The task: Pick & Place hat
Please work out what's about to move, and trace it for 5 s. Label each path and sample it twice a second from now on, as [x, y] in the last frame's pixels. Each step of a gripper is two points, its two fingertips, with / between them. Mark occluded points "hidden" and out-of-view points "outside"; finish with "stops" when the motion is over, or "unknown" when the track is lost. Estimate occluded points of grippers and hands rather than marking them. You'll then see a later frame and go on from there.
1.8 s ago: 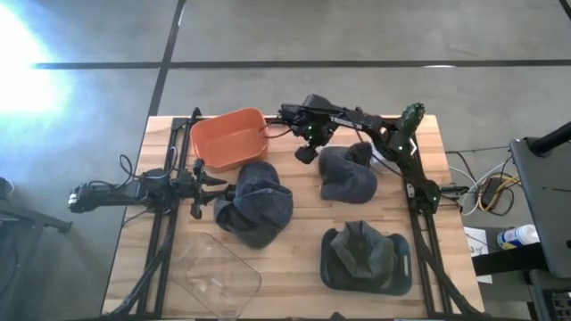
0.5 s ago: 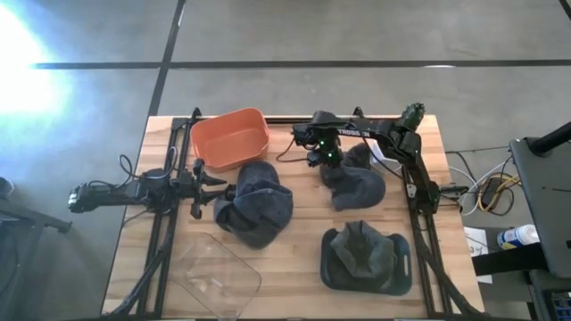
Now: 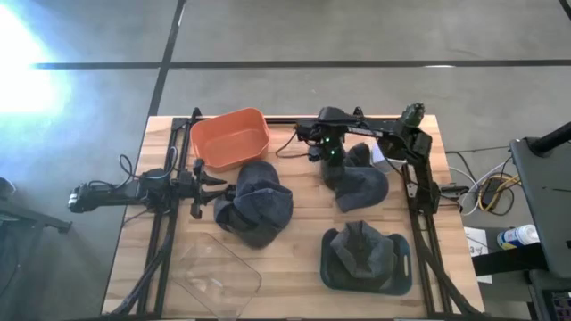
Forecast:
navy blue cap: [356, 185] [356, 185] [356, 185] [356, 185] [356, 184] [352, 182] [310, 176] [264, 196] [234, 237] [231, 271] [224, 275]
right gripper: [332, 171]/[340, 171] [335, 175]/[344, 175] [336, 177]/[344, 177] [337, 179]/[344, 180] [341, 181]/[344, 182] [341, 179]/[344, 179] [310, 163]/[312, 165] [271, 175]/[273, 177] [238, 207]/[241, 208] [231, 236]/[234, 238] [224, 240]/[229, 244]

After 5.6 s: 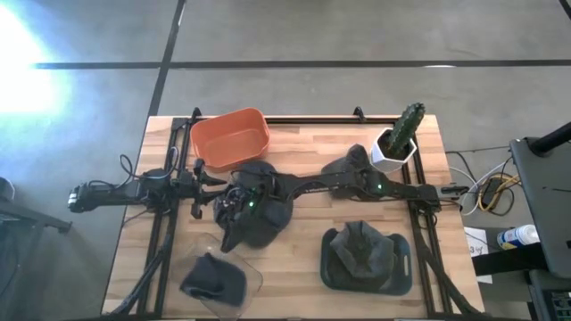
blue denim cap: [262, 194] [262, 194] [262, 194] [263, 194] [270, 197] [249, 214] [232, 243] [225, 272] [210, 274] [209, 274] [210, 280]
right gripper: [217, 245]/[224, 252] [237, 224]/[245, 229] [258, 202]/[267, 205] [269, 200]/[277, 202] [278, 201]/[281, 202] [260, 205]/[263, 206] [240, 222]/[243, 223] [228, 249]/[231, 251] [216, 258]/[219, 259] [214, 259]/[217, 260] [220, 261]/[223, 263]

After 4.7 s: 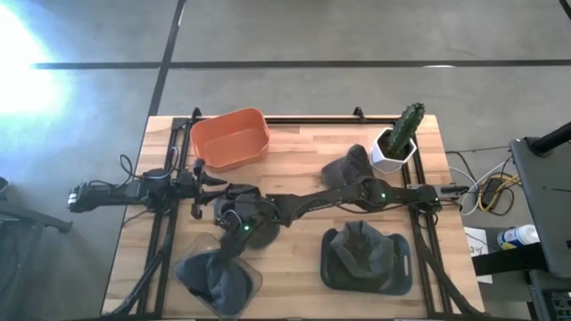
dark gray cap: [247, 217] [247, 217] [247, 217] [247, 217] [248, 213] [247, 216] [246, 208] [237, 174] [227, 139] [221, 114] [227, 125]
right gripper: [216, 260]/[219, 262] [223, 261]/[227, 264] [225, 248]/[233, 254] [247, 222]/[256, 226] [263, 209]/[272, 212] [266, 205]/[273, 207] [270, 203]/[272, 204] [258, 172]/[260, 174] [247, 142]/[247, 144] [237, 119]/[237, 122] [237, 127]/[237, 131]

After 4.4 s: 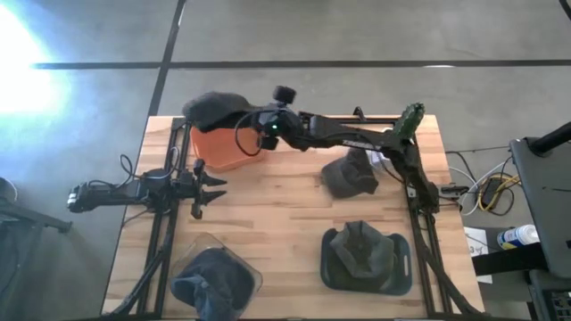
dark gray cap: [219, 111] [226, 123] [232, 134] [237, 144] stops
dark gray cap: [350, 174] [350, 174] [350, 174] [350, 174] [350, 174] [350, 174] [339, 176] [318, 180] [309, 179] stops
right gripper: [237, 118]/[237, 120] [237, 125]/[237, 129] [236, 133]/[237, 138] [244, 140]/[245, 147] [286, 148]/[288, 157] [332, 167]/[336, 175] [341, 175]/[344, 179] [321, 174]/[325, 177] [311, 167]/[319, 169] [307, 173]/[314, 175] [295, 180]/[301, 185]

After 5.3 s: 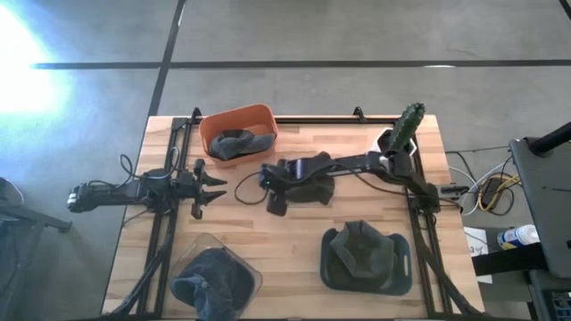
dark gray cap: [309, 179] [314, 177] [319, 176] [319, 176] [320, 176] [325, 174] [335, 171] [342, 169] [348, 166] [357, 165] [366, 164]
right gripper: [293, 179]/[297, 187] [298, 177]/[301, 185] [302, 176]/[304, 184] [298, 175]/[302, 182] [299, 173]/[302, 180] [303, 174]/[307, 181] [313, 174]/[317, 179] [320, 171]/[324, 177] [327, 169]/[331, 174] [336, 167]/[340, 173] [352, 167]/[355, 172]

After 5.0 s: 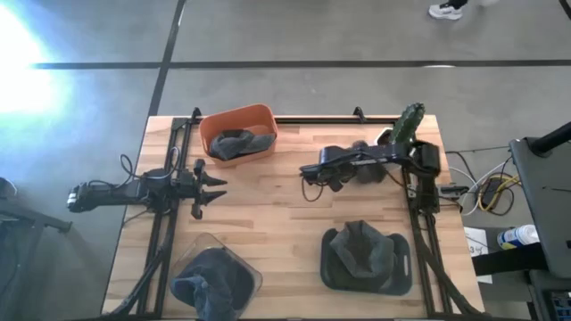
dark gray cap: [366, 164] [366, 166] [340, 152] [294, 144] [248, 136] [237, 136] stops
right gripper: [352, 167]/[355, 172] [360, 168]/[361, 170] [333, 155]/[335, 158] [291, 145]/[292, 147] [248, 134]/[249, 137] [233, 134]/[234, 137] [231, 132]/[233, 140] [262, 134]/[263, 145] [312, 139]/[310, 154] [359, 161]/[355, 172] [359, 170]/[359, 181]

